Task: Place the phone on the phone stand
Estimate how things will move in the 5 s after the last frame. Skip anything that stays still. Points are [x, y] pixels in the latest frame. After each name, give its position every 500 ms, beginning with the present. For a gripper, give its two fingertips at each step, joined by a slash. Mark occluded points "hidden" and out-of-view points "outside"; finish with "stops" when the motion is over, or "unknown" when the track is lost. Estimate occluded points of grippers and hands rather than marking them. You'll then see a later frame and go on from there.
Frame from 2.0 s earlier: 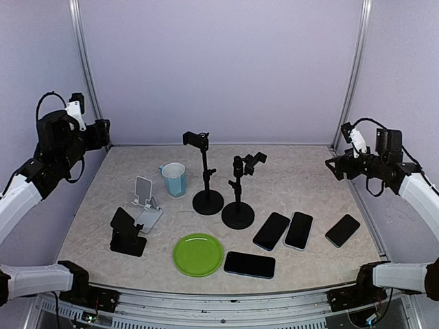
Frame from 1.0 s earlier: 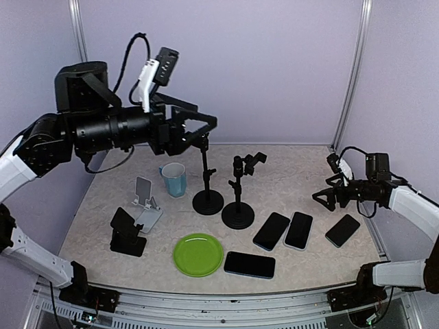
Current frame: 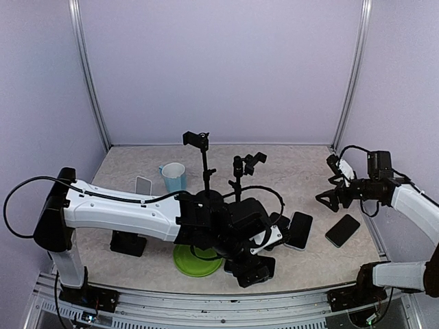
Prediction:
phone in white case: [298, 230] [298, 230] [298, 230] [299, 229] [306, 211] [305, 208] [305, 208] [305, 208] [305, 208] [304, 208] [305, 204]
robot's left gripper: [252, 251]/[265, 280] [236, 259]/[256, 283] [232, 256]/[255, 278] [229, 255]/[253, 276] [227, 250]/[252, 272] [224, 250]/[249, 271] [225, 250]/[250, 270] [225, 250]/[250, 270] stops
robot's right gripper: [317, 197]/[330, 181] [307, 220]/[315, 200] [294, 243]/[298, 218] [292, 250]/[295, 224] [315, 228]/[325, 205] [312, 210]/[324, 191] [302, 220]/[315, 203] [304, 221]/[319, 205] [302, 219]/[317, 206] stops

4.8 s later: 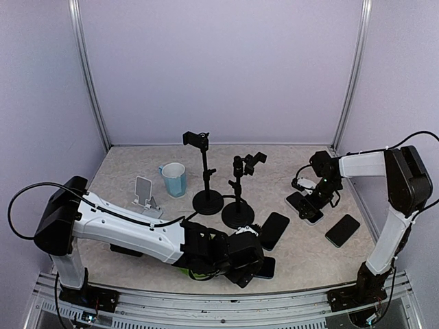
phone in white case: [304, 208] [308, 194] [307, 161] [308, 142] [309, 141] [309, 142] [309, 151] [306, 154] [299, 145] [298, 147] [294, 141]
robot's left gripper: [226, 251]/[252, 271] [235, 249]/[260, 271] [268, 237]/[288, 262] [283, 139]/[311, 147] [299, 136]/[313, 134] [303, 136]/[306, 136] [305, 141]/[309, 140] [291, 137]/[294, 138] [290, 136]/[292, 139] [288, 131]/[294, 138] [269, 112]/[305, 121]
robot's right gripper: [302, 217]/[314, 207] [305, 208]/[318, 198] [305, 174]/[318, 163] [309, 151]/[315, 135] [312, 158]/[314, 139] [311, 159]/[315, 141] [311, 164]/[315, 139] [315, 156]/[313, 133] [311, 168]/[306, 156] [307, 169]/[306, 167] [303, 160]/[303, 158]

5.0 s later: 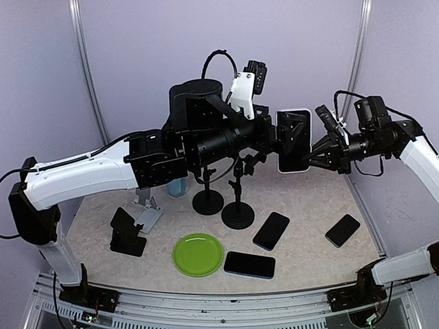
phone in white case: [294, 141] [292, 134] [292, 135] [292, 136] [291, 140] [290, 141] [281, 121] [216, 105] [142, 136] [131, 165] [137, 173]
robot's left gripper: [269, 112]/[305, 121] [268, 119]/[306, 114] [272, 117]/[308, 110] [272, 119]/[306, 110] [272, 122]/[304, 113] [276, 124]/[303, 119] [269, 99]/[299, 100] [198, 82]/[229, 88] [116, 108]/[141, 109] [126, 146]/[148, 151] [132, 153]/[151, 160]
robot's right gripper: [303, 160]/[303, 158] [302, 151]/[303, 150] [301, 153]/[301, 151] [302, 153]/[302, 152] [300, 155]/[300, 153] [300, 161]/[302, 156] [316, 156]/[321, 131] [322, 173]/[329, 161] [323, 188]/[331, 174] [320, 192]/[327, 175] [321, 193]/[328, 175]

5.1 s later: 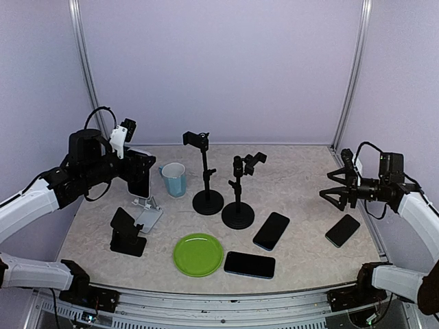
phone in white case: [139, 174] [139, 175] [139, 177] [141, 182] stops
robot's left gripper: [135, 151]/[153, 159] [139, 154]/[154, 162] [138, 157]/[153, 164] [139, 161]/[155, 168] [139, 161]/[155, 166] [140, 161]/[157, 166] [138, 161]/[156, 165] [140, 162]/[158, 166] [141, 161]/[160, 164] [136, 162]/[161, 166] [125, 130]/[155, 136]

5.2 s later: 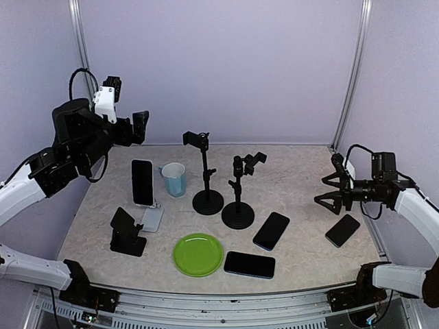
black phone with dark teal edge: [342, 230] [342, 230] [342, 230] [342, 230] [333, 225] [322, 219] [316, 219] stops
robot's left gripper: [116, 110]/[148, 115] [219, 136]/[248, 171] [261, 230]/[266, 266] [264, 250]/[271, 287] [268, 255]/[275, 291] [267, 254]/[274, 290] [261, 250]/[280, 282] [250, 238]/[276, 266] [244, 228]/[272, 254] [242, 229]/[269, 255] [241, 229]/[268, 255]
robot's right gripper: [315, 199]/[323, 180] [329, 226]/[332, 204] [340, 242]/[345, 226] [358, 228]/[362, 223] [358, 232]/[360, 228] [327, 213]/[331, 208] [322, 210]/[336, 193] [318, 226]/[332, 211] [317, 233]/[331, 217] stops

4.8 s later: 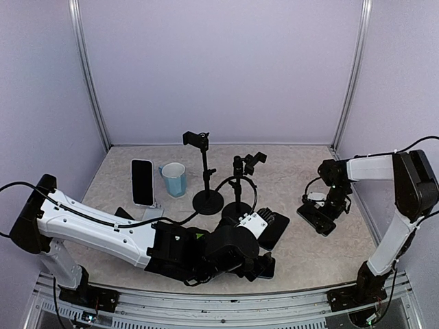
black phone with dark teal edge: [316, 219] [316, 218] [315, 183] [309, 139] [302, 131] [302, 131] [303, 135] [270, 144] [219, 152] [205, 164] [206, 165]
robot's left gripper: [242, 229]/[269, 255] [243, 227]/[270, 253] [263, 196]/[297, 222] [270, 135]/[299, 135] [289, 128]/[311, 125] [300, 118]/[308, 117] [303, 118]/[305, 118] [268, 109]/[269, 110] [217, 127]/[218, 128] [209, 146]/[211, 147] [211, 149]/[213, 150]
robot's right gripper: [318, 232]/[329, 219] [318, 229]/[328, 218] [317, 202]/[328, 190] [312, 153]/[323, 139] [304, 152]/[312, 136] [305, 153]/[312, 136] [304, 159]/[312, 135] [309, 141]/[309, 118] [276, 164]/[274, 148] [255, 183]/[250, 165] [260, 192]/[257, 173]

